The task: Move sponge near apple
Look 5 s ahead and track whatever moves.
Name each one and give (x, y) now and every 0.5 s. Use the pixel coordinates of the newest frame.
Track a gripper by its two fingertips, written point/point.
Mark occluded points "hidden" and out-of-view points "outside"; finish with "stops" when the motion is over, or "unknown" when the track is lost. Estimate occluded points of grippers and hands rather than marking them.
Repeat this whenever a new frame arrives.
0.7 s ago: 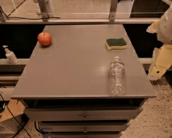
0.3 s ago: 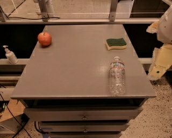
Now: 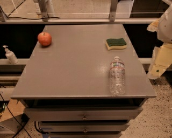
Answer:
robot gripper: (152, 77)/(149, 28) (146, 69)/(145, 24) (140, 64)/(141, 20) (133, 59)/(137, 18) (124, 54)/(132, 18) (116, 48)/(128, 19) (111, 47)/(125, 23) (109, 48)/(123, 27) (109, 50)/(122, 32) (110, 50)/(119, 35) (111, 47)/(115, 37)

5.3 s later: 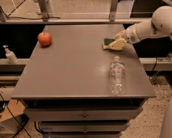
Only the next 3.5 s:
green and yellow sponge: (113, 44) (106, 40) (102, 28) (98, 30) (86, 34) (74, 37) (65, 39) (62, 39)
robot gripper: (109, 47)/(113, 38) (103, 42)/(106, 32) (99, 32)/(102, 20) (95, 33)/(97, 22) (83, 37)/(86, 26) (72, 40)/(74, 29) (62, 42)/(64, 32) (59, 42)/(61, 31)

